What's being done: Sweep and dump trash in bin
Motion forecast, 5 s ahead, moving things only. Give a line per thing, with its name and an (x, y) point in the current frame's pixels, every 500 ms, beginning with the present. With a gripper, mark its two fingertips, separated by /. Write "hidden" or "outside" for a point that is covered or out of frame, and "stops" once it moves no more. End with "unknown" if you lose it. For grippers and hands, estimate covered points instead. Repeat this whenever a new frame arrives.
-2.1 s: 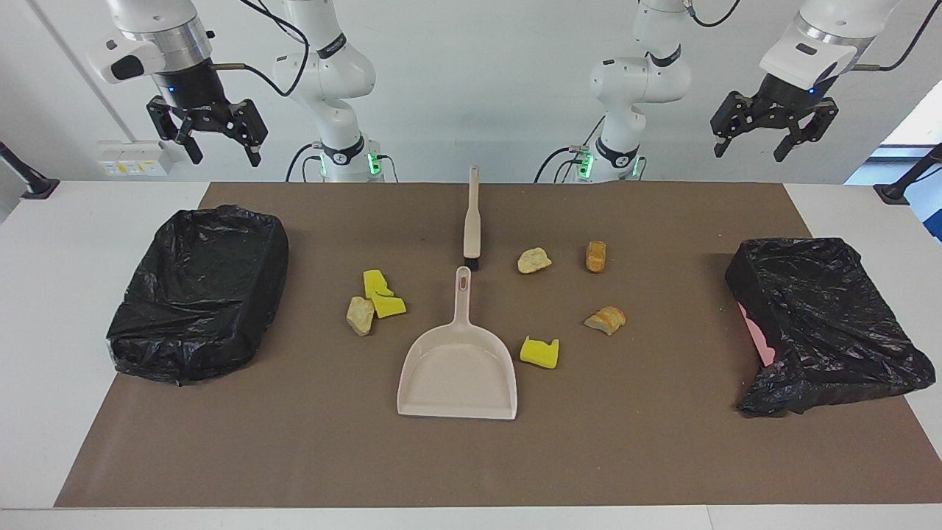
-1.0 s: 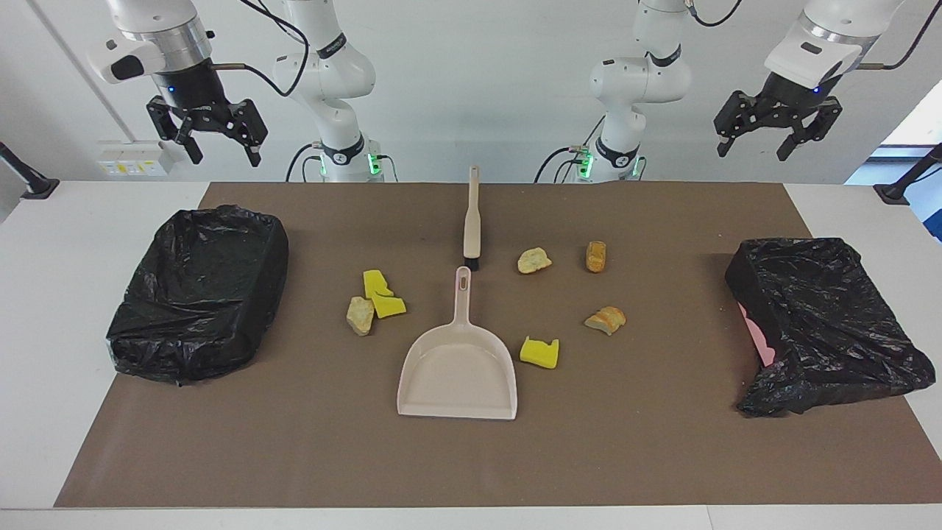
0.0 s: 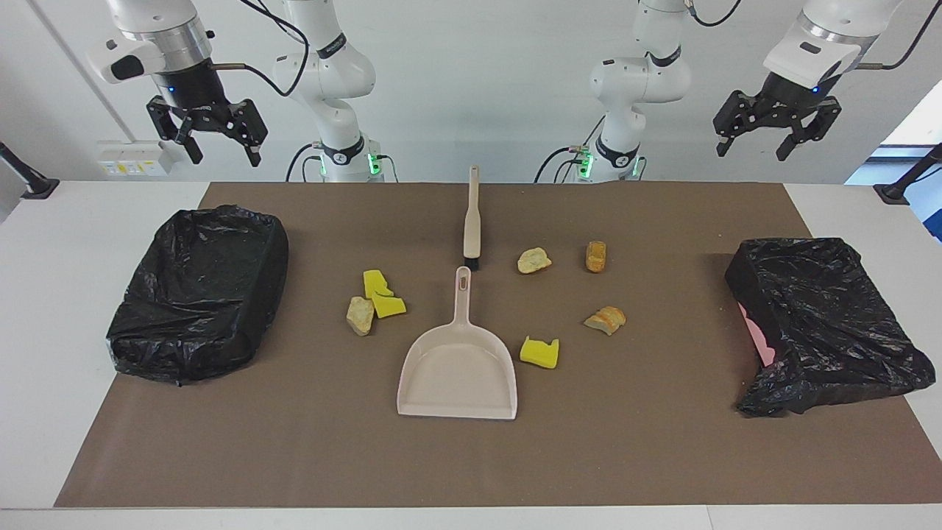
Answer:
robot's left gripper: (725, 152)/(780, 155) (724, 152)/(780, 155) (723, 152)/(779, 156) (718, 152)/(773, 156) (662, 145)/(715, 153) (563, 166)/(611, 175) (504, 179)/(544, 187) (466, 188)/(501, 196) (459, 193)/(492, 199) (462, 194)/(494, 198) (471, 195)/(484, 196)

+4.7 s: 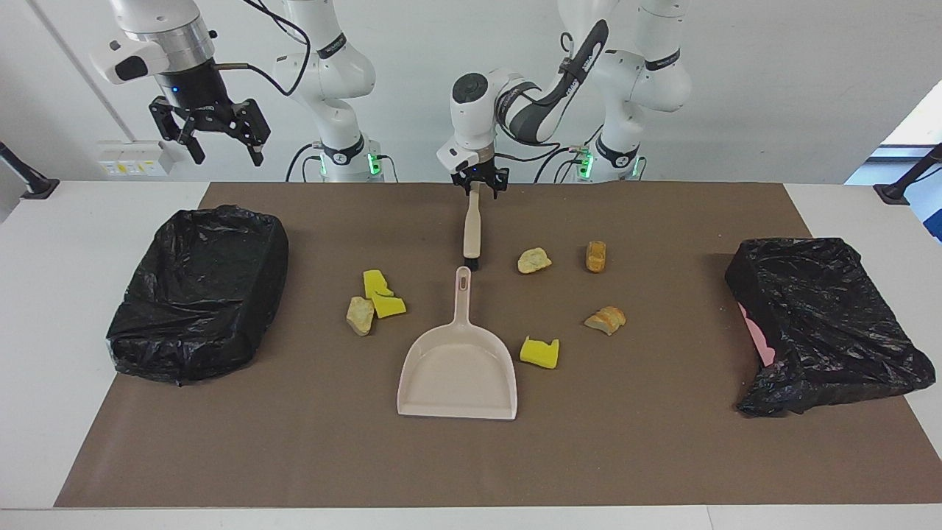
pink dustpan: (458, 362) (458, 362) (458, 362) (458, 362) (458, 362) (458, 362) (458, 362) (456, 362) (458, 368) (445, 334) (443, 298)
beige hand brush: (473, 224) (471, 224) (481, 221) (527, 232) (580, 233) (624, 231) (613, 241) (579, 249) (570, 247) (628, 266) (661, 295)
brown bread roll: (596, 256) (596, 256) (596, 256) (596, 256) (596, 256) (596, 256) (593, 257) (564, 264) (550, 268) stops
robot's left gripper: (467, 193)/(494, 196) (471, 195)/(480, 196) (480, 188)/(490, 188) (514, 194)/(524, 193) (581, 205)/(591, 201) (597, 196)/(606, 191) (581, 212)/(589, 207) (557, 216)/(566, 214) (551, 209)/(561, 209) (613, 217)/(624, 217) (658, 256)/(669, 258)
robot's right gripper: (203, 160)/(257, 162) (204, 160)/(258, 162) (218, 165)/(273, 165) (286, 225)/(337, 223) (377, 272)/(422, 276) (434, 297)/(476, 300) (441, 293)/(481, 296) (444, 297)/(469, 298) (447, 299)/(461, 298) (386, 277)/(398, 269) (376, 274)/(382, 263)

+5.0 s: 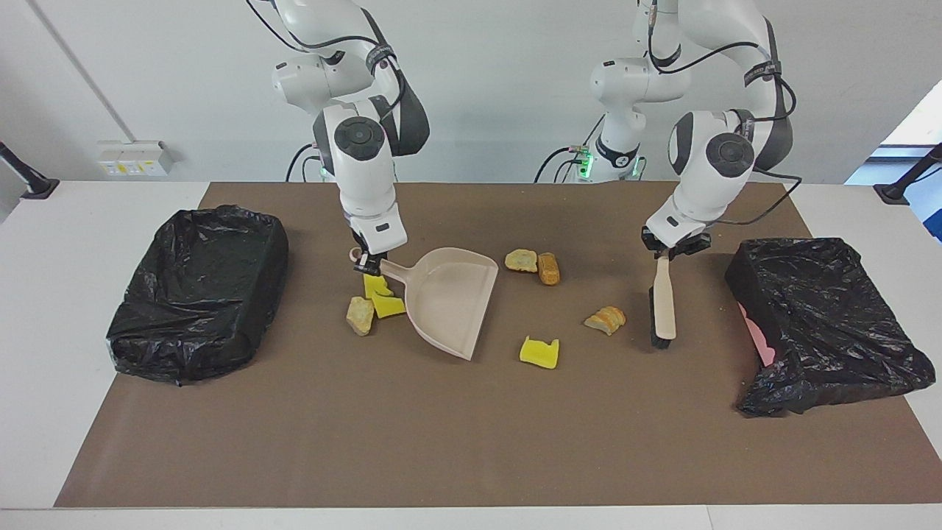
pink dustpan: (443, 296) (449, 277) (455, 275) (459, 275) stops
beige hand brush: (662, 297) (622, 288) (586, 270) (570, 263) (543, 253) (507, 242) (520, 256) (577, 300) (597, 339) (580, 346) (531, 309)
pale bread piece: (521, 261) (521, 261) (521, 261) (520, 261) (503, 257) (466, 256) (455, 265) stops
brown bread roll: (549, 268) (549, 268) (549, 268) (546, 268) (527, 265) (489, 264) (477, 270) stops
golden croissant piece: (605, 319) (594, 318) (560, 304) (552, 302) (540, 302) (524, 302) (524, 302) (524, 302) (524, 302) (524, 302) (512, 289)
notched yellow sponge piece: (540, 352) (540, 352) (540, 352) (540, 352) (540, 352) (540, 352) (540, 352) (540, 352) (540, 352) (540, 352) (501, 307)
robot's left gripper: (658, 257)/(669, 258) (627, 248)/(638, 251) (590, 231)/(600, 233) (571, 224)/(581, 225) (536, 216)/(545, 217) (497, 199)/(506, 200) (513, 210)/(523, 211) (580, 259)/(591, 260) (616, 299)/(627, 302) (598, 308)/(609, 311) (553, 274)/(562, 279)
robot's right gripper: (376, 273)/(382, 262) (384, 259)/(387, 248) (392, 260)/(395, 249) (398, 261)/(401, 250) stops

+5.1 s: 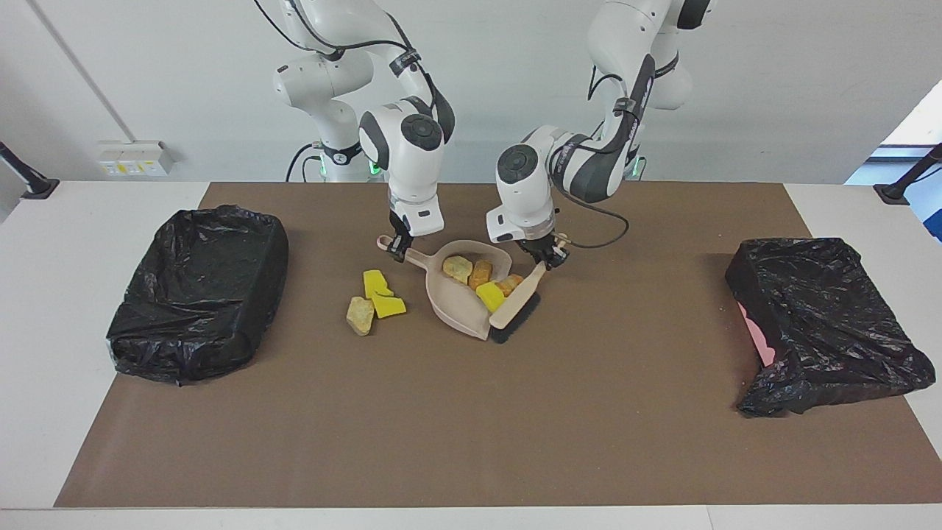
pink dustpan: (462, 281) (462, 281) (462, 282) (447, 279) (367, 264) (248, 246) (171, 239) (168, 239) (158, 233) (153, 214) (154, 209)
beige hand brush: (520, 300) (496, 280) (501, 256) (523, 230) (509, 208) (501, 201) stops
pale bread piece: (458, 268) (450, 266) (445, 265) (430, 259) (351, 240) (235, 224) (169, 221) (220, 235) (245, 251) stops
brown bread roll: (481, 274) (474, 262) (469, 257) (455, 253) (380, 235) (266, 220) (196, 216) (202, 222) (232, 236) stops
golden croissant piece: (509, 286) (490, 274) (481, 268) (471, 264) (399, 248) (289, 234) (217, 231) (173, 231) (194, 234) (211, 230) (218, 228)
notched yellow sponge piece: (492, 296) (467, 286) (455, 282) (440, 280) (358, 265) (236, 247) (168, 232) (191, 267) (209, 277) stops
robot's left gripper: (540, 263)/(549, 268) (498, 235)/(507, 239) (507, 219)/(518, 222) (519, 189)/(530, 188) (498, 174)/(507, 174) (489, 169)/(498, 168) (485, 172)/(496, 171) (476, 178)/(510, 178) (524, 185)/(567, 189) (609, 165)/(660, 172) (650, 148)/(703, 152)
robot's right gripper: (399, 260)/(405, 251) (399, 260)/(405, 251) (399, 260)/(405, 251) (386, 254)/(392, 244) (303, 229)/(312, 220) (171, 203)/(185, 194) (85, 194)/(99, 185) (80, 201)/(90, 191) (71, 194)/(81, 184) (55, 156)/(66, 147) (63, 161)/(73, 151)

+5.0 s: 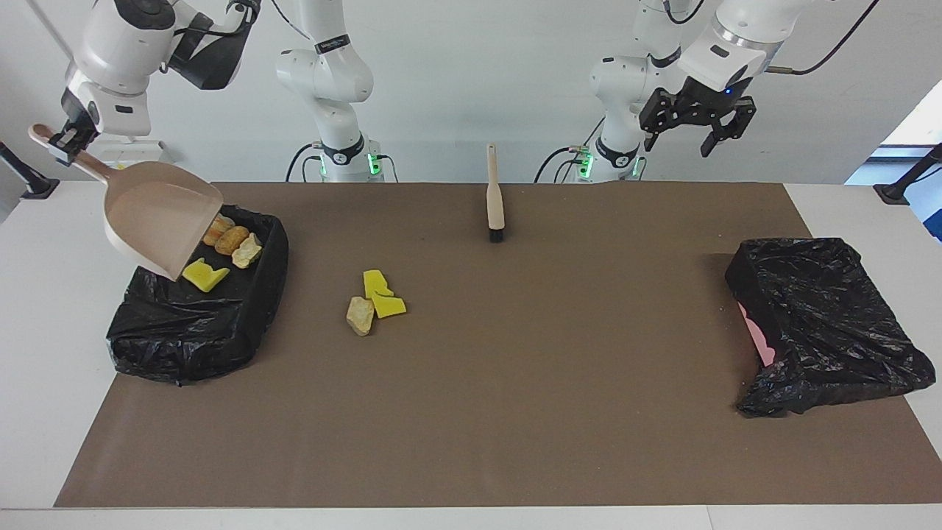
pink dustpan: (155, 209) (220, 233) (319, 265) (420, 310) (476, 334) (497, 350) stops
robot's left gripper: (651, 147)/(704, 152) (660, 146)/(713, 150) (670, 145)/(724, 151) (673, 144)/(727, 151) (673, 144)/(727, 151) (673, 143)/(727, 150) (672, 143)/(726, 150) (674, 148)/(729, 155) (653, 186)/(708, 194) (572, 246)/(621, 255) (500, 282)/(543, 288)
robot's right gripper: (63, 161)/(74, 151) (126, 171)/(141, 164) (269, 202)/(285, 197) (405, 242)/(420, 240) (477, 268)/(490, 269) (493, 286)/(507, 287) (486, 285)/(506, 285) (468, 233)/(508, 234) (474, 178)/(511, 176) (479, 170)/(512, 168) (471, 163)/(503, 161)

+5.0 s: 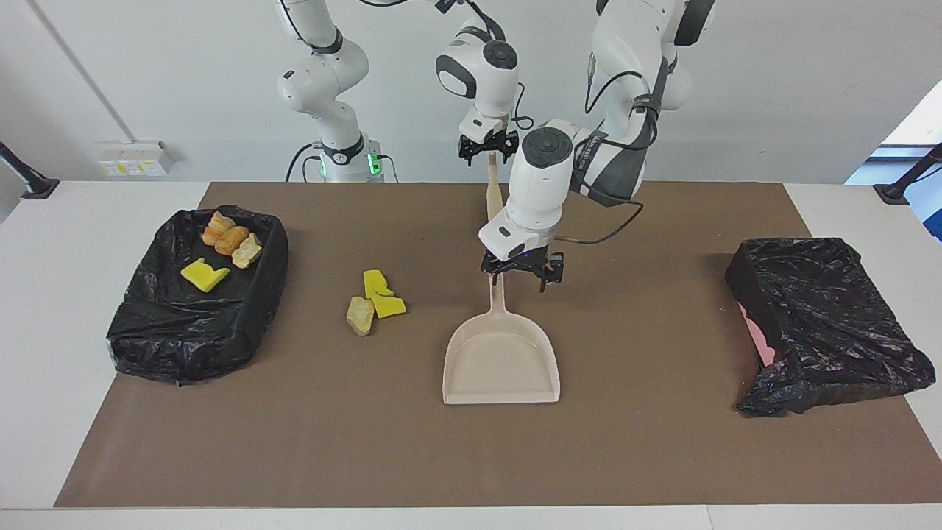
pink dustpan: (500, 352) (500, 352) (500, 352) (500, 352) (499, 351) (495, 339) (491, 319) (489, 286) (489, 275) (489, 268) (489, 266)
beige hand brush: (495, 199) (495, 199) (495, 199) (492, 202) (466, 207) (407, 223) (329, 273) (337, 283) (390, 273) (436, 251) (418, 246)
small yellow sponge piece: (377, 284) (377, 284) (377, 284) (377, 284) (377, 284) (377, 284) (377, 284) (377, 284) (411, 269) (476, 252) (497, 247)
small yellow sponge piece: (389, 306) (389, 306) (389, 306) (389, 306) (389, 306) (389, 306) (389, 306) (389, 306) (432, 280) (482, 269) (497, 268)
pale bread chunk: (361, 315) (361, 315) (361, 315) (361, 315) (361, 315) (361, 315) (361, 315) (362, 315) (414, 299) (461, 283) (475, 278)
robot's left gripper: (499, 282)/(542, 288) (487, 293)/(529, 297) (485, 303)/(524, 306) (488, 304)/(518, 307) (491, 304)/(508, 305) (498, 289)/(512, 291) (518, 271)/(530, 278) (521, 250)/(530, 259) (522, 241)/(529, 250) stops
robot's right gripper: (471, 164)/(503, 161) (474, 166)/(506, 163) (482, 168)/(498, 167) (484, 174)/(493, 173) (456, 169)/(466, 168) (398, 184)/(409, 183) (317, 233)/(328, 233) (326, 239)/(337, 238) (375, 232)/(385, 230) (438, 209)/(448, 206) (401, 202)/(412, 200)

